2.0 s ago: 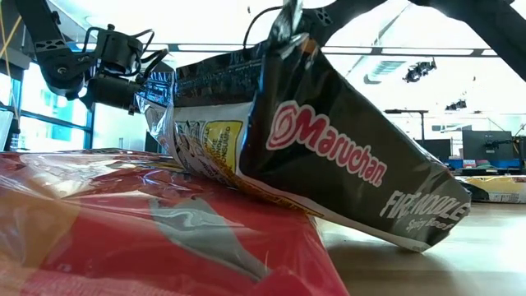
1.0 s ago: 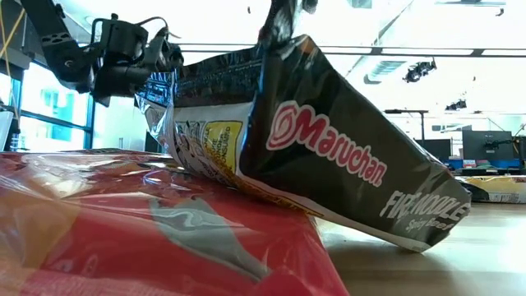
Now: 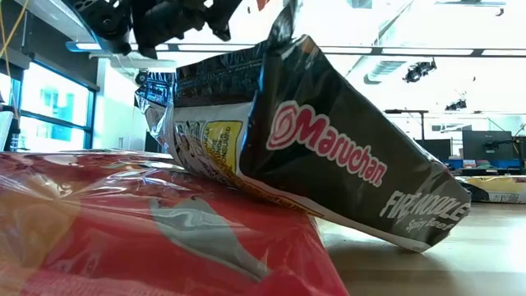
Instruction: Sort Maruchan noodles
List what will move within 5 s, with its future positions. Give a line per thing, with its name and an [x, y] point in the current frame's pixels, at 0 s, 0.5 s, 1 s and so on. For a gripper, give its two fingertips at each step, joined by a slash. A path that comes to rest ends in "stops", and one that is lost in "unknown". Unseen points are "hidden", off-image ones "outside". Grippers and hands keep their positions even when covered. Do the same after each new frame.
red noodle packet: [263, 1] [260, 0] [259, 0] [267, 0] [274, 8] [278, 13] hidden hidden hidden hidden hidden
robot's left gripper: outside outside outside outside outside [256, 45]/[254, 42] [254, 66]/[252, 63] [253, 67]/[252, 64] [252, 70]/[251, 66] [251, 73]/[250, 69] [226, 111]/[224, 108]
robot's right gripper: outside outside outside outside outside outside [276, 40]/[282, 53] [263, 63]/[266, 76] [265, 74]/[268, 81] [266, 77]/[267, 81] [270, 84]/[270, 85]

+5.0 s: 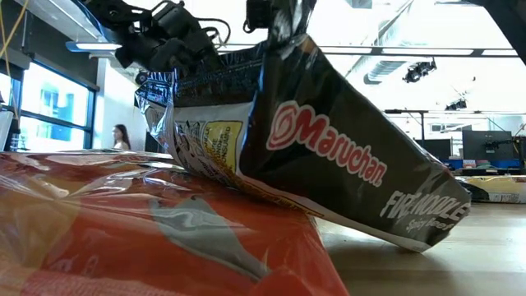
robot's left gripper: [226, 111]/[224, 108] [182, 150]/[174, 152] [143, 160]/[136, 163] [149, 164]/[140, 170] [149, 176]/[139, 185] [156, 181]/[155, 182] [180, 166]/[180, 166] [221, 141]/[221, 141] [232, 132]/[232, 132] [233, 130]/[233, 130] [235, 127]/[235, 127]
robot's right gripper: [270, 84]/[270, 85] [272, 93]/[272, 93] [293, 85]/[293, 85] [292, 85]/[292, 85] [291, 83]/[291, 83] [291, 83]/[291, 83] [289, 89]/[291, 94] [274, 110]/[282, 115] [260, 142]/[262, 131] [258, 139]/[252, 132] [262, 152]/[255, 148]

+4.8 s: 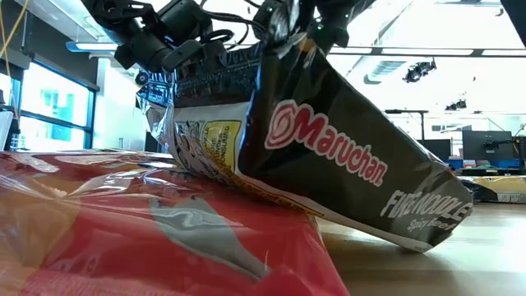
robot's left gripper: [235, 128]/[235, 128] [234, 128]/[234, 128] [230, 113]/[230, 113] [218, 78]/[218, 78] [210, 61]/[210, 61] [212, 67]/[212, 67] [217, 78]/[217, 78] [219, 82]/[219, 82] stops
robot's right gripper: [260, 140]/[254, 136] [262, 159]/[257, 156] [258, 157]/[257, 156] [258, 141]/[257, 141] [324, 62]/[321, 67] outside outside outside stops

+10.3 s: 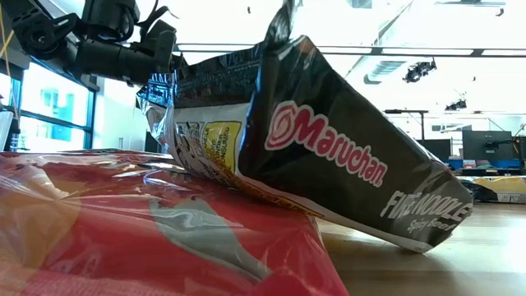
robot's left gripper: [218, 85]/[218, 85] [218, 106]/[218, 106] [219, 115]/[219, 115] [255, 156]/[256, 149] [291, 191]/[297, 176] [299, 188]/[300, 184] [293, 167]/[293, 167] [296, 100]/[296, 100] [269, 16]/[269, 16] [267, 21]/[267, 21] [282, 27]/[282, 27]
robot's right gripper: outside outside [335, 53]/[335, 53] [328, 91]/[328, 91] [328, 93]/[328, 93] [329, 94]/[329, 95] [354, 132]/[348, 133] [341, 115]/[326, 89] [317, 63]/[312, 31] [300, 43]/[296, 4] [277, 60]/[272, 17]

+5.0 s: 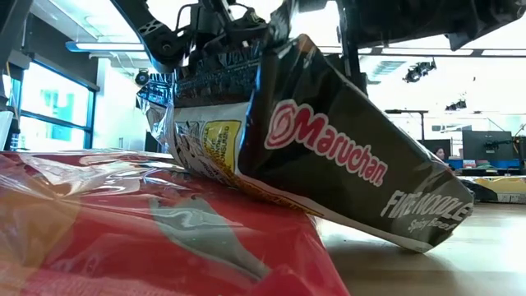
robot's left gripper: [282, 27]/[282, 27] [268, 87]/[267, 83] [247, 166]/[244, 148] [247, 175]/[248, 157] [254, 194]/[255, 177] [253, 177]/[253, 176] [277, 128]/[277, 128] [271, 36]/[271, 36] [262, 5]/[262, 5] [254, 49]/[254, 49] [222, 165]/[218, 164]
robot's right gripper: [277, 60]/[272, 17] [293, 89]/[289, 61] [309, 118]/[308, 111] [304, 122]/[304, 119] [303, 121]/[303, 119] [319, 129]/[320, 129] [333, 107]/[336, 116] [322, 75]/[329, 95] [291, 58]/[295, 82] [263, 67]/[265, 90] [298, 93]/[303, 106]

